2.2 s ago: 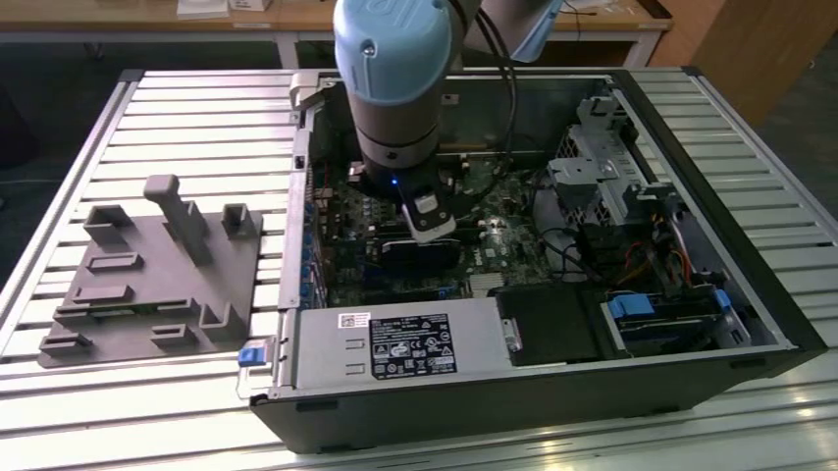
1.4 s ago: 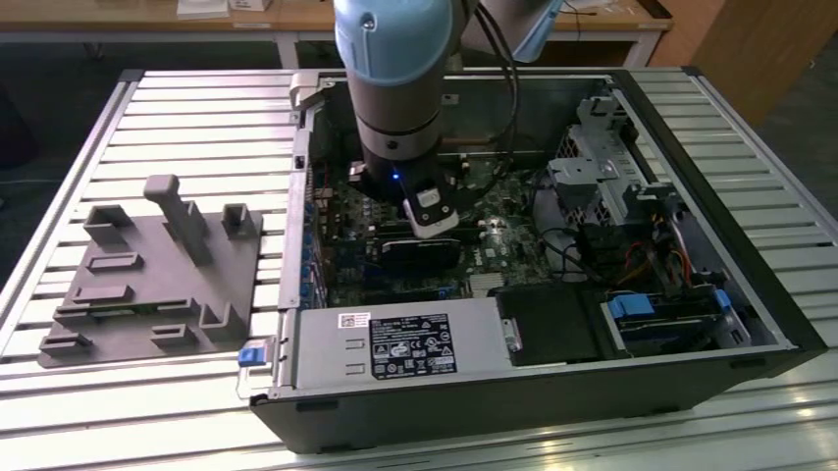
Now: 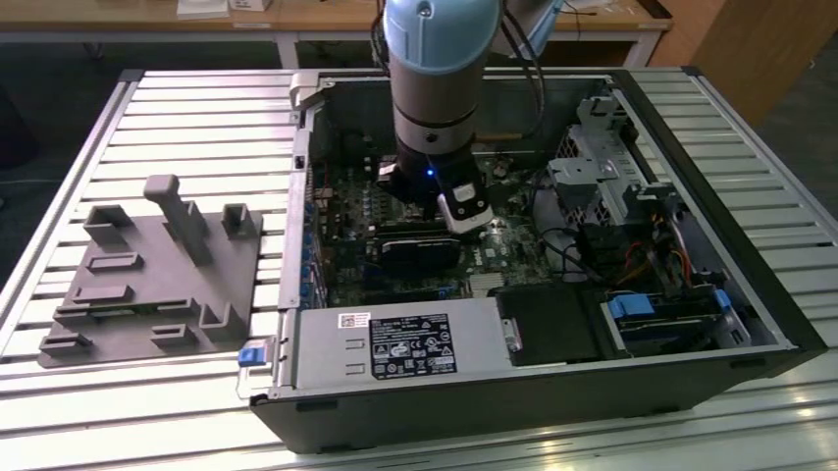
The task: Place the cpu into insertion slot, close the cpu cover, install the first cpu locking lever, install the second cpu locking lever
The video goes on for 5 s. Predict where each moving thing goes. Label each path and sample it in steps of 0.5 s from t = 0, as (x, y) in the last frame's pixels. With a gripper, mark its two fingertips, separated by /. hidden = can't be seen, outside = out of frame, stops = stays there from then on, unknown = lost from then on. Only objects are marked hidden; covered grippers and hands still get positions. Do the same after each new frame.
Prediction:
gripper: (431, 220)/(431, 220) (437, 220)/(437, 220) (438, 217)/(437, 217) (437, 212)/(436, 212) (436, 208)/(436, 208) (436, 205)/(435, 205) stops

